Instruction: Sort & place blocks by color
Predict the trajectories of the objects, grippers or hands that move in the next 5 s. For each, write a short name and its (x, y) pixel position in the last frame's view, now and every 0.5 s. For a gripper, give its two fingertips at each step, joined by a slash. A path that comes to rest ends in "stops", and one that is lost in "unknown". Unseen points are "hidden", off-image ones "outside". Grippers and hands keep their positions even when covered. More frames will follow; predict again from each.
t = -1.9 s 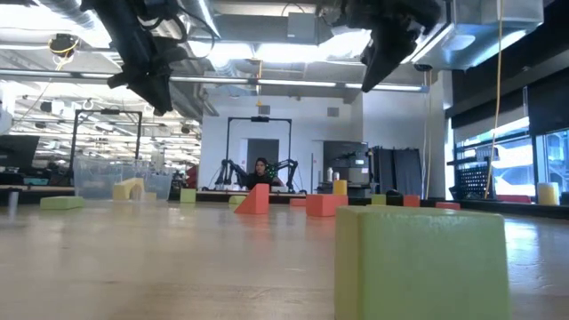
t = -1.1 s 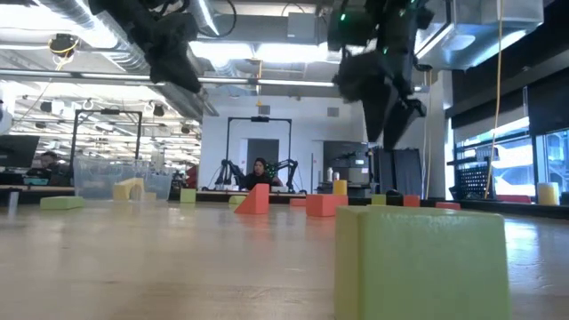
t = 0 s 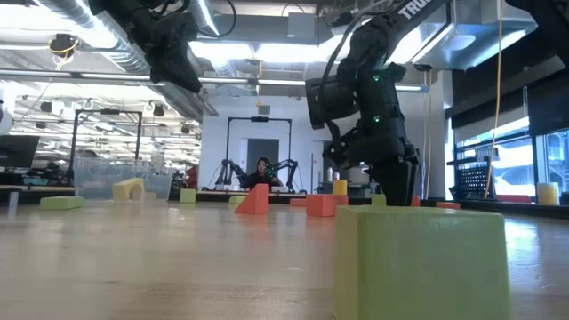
yellow rectangular block: hidden (380, 189) (317, 124) (305, 108) (286, 87) (272, 73) (270, 70) (269, 67) (268, 71) (258, 77) (210, 99)
robot's left gripper: (200, 90)/(201, 87) (201, 89)/(201, 88) (215, 75)/(214, 75) (227, 60)/(225, 61) (230, 56)/(227, 59) (241, 52)/(234, 59) (257, 54)/(250, 61) (263, 49)/(256, 57) (268, 66)/(264, 70) (258, 75)/(255, 79) (219, 90)/(219, 91)
robot's right gripper: (400, 222)/(403, 221) (388, 190)/(391, 190) (321, 125)/(325, 129) (309, 106)/(313, 112) (298, 97)/(302, 104) (277, 72)/(278, 83) (276, 70)/(277, 81) (276, 69)/(276, 79) (275, 70)/(276, 80) (281, 73)/(283, 93) (308, 90)/(310, 98)

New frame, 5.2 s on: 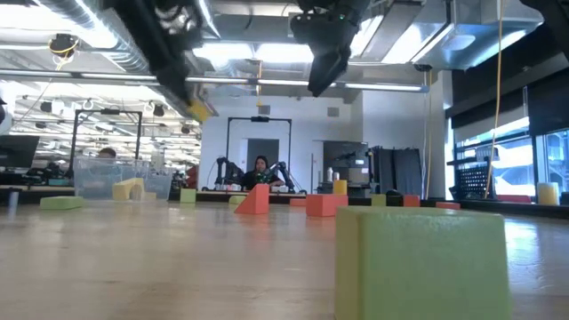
yellow rectangular block: (194, 106) (124, 146) (105, 175) (102, 188) (100, 196) stops
robot's left gripper: (187, 105)/(188, 106) (120, 144)/(123, 145) (103, 170)/(108, 172) (108, 161)/(117, 164) (161, 116)/(170, 115) (193, 90)/(200, 87) stops
robot's right gripper: (311, 92)/(316, 97) (311, 93)/(315, 96) (311, 93)/(314, 96) (311, 93)/(315, 96) (321, 125)/(333, 128) (332, 166)/(344, 166) (335, 181)/(345, 179) (333, 184)/(343, 183) (335, 185)/(345, 184) stops

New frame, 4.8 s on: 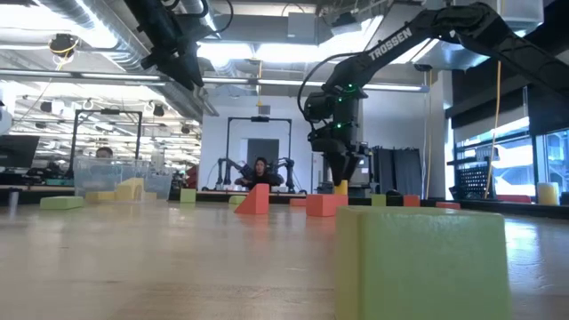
yellow cylinder block: (340, 192) (339, 192) (305, 153) (272, 115) (240, 93) (233, 87) (229, 84) (233, 89) (235, 89) (228, 78) (225, 67)
robot's left gripper: (195, 89)/(203, 86) (195, 89)/(203, 86) (196, 88)/(202, 87) (212, 79)/(211, 78) (230, 69)/(230, 67) (230, 79)/(230, 81) (228, 81)/(229, 83) (230, 88)/(231, 89) (233, 94)/(234, 95) (205, 85)/(206, 87) (194, 40)/(193, 41)
robot's right gripper: (337, 185)/(344, 184) (335, 184)/(339, 184) (316, 154)/(321, 157) (274, 104)/(277, 107) (244, 81)/(247, 85) (239, 75)/(242, 79) (234, 71)/(237, 75) (231, 69)/(234, 73) (231, 70)/(234, 74) (227, 61)/(230, 65) (228, 48)/(229, 55)

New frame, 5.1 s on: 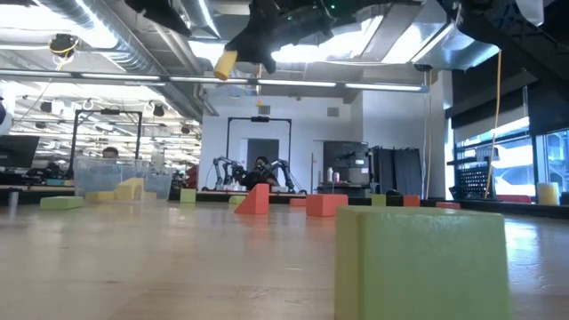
yellow cylinder block: (225, 65) (226, 67) (226, 66) (225, 64) (225, 63) (225, 63) (224, 63) (216, 50) (212, 44) stops
robot's left gripper: (192, 33)/(192, 34) (190, 33)/(192, 30) (191, 32)/(191, 29) (189, 35)/(189, 32) (181, 43)/(179, 40) (182, 40)/(175, 38) (182, 42)/(173, 40) (189, 35)/(182, 33) (199, 22)/(198, 16) (209, 52)/(212, 50) (218, 57)/(222, 55)
robot's right gripper: (228, 48)/(230, 56) (229, 49)/(231, 57) (229, 50)/(231, 57) (228, 45)/(230, 54) (228, 45)/(229, 53) (228, 46)/(229, 53) (228, 45)/(229, 53) (220, 30)/(221, 38) (217, 26)/(218, 33) (215, 23)/(215, 30) (214, 22)/(214, 29)

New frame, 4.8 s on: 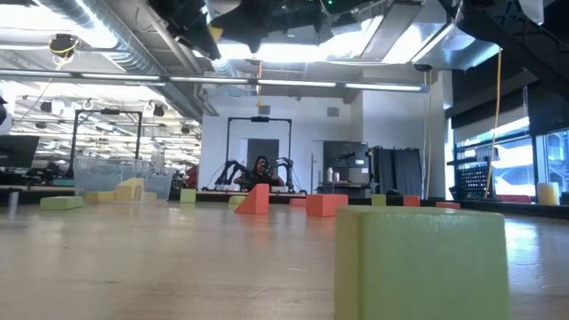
yellow cylinder block: (210, 41) (210, 41) (196, 42) (129, 67) (117, 103) (106, 140) (99, 162) (96, 175) (93, 188) stops
robot's left gripper: (217, 58)/(221, 57) (219, 57)/(221, 55) (200, 61)/(203, 60) (128, 84)/(134, 86) (118, 134)/(127, 136) (105, 167)/(116, 168) (100, 170)/(116, 172) (158, 129)/(166, 125) (183, 93)/(184, 86) (186, 88)/(183, 81) (186, 87)/(183, 80)
robot's right gripper: (214, 22)/(214, 28) (214, 23)/(215, 30) (220, 24)/(221, 33) (248, 31)/(249, 37) (256, 39)/(256, 45) (277, 44)/(275, 50) (281, 46)/(278, 53) (309, 55)/(305, 65) (323, 56)/(315, 65) (317, 55)/(314, 59) (318, 49)/(311, 61)

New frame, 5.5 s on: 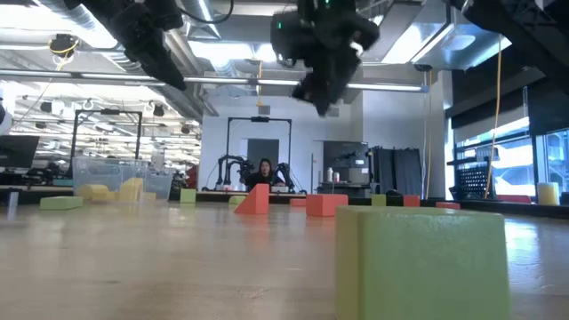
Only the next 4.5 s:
robot's right gripper: (336, 105)/(326, 116) (372, 163)/(360, 175) (373, 169)/(359, 182) (310, 147)/(305, 151) (309, 147)/(306, 150) (312, 148)/(302, 153) (336, 180)/(318, 183) (337, 190)/(318, 192) (331, 191)/(313, 192) (333, 213)/(316, 214)

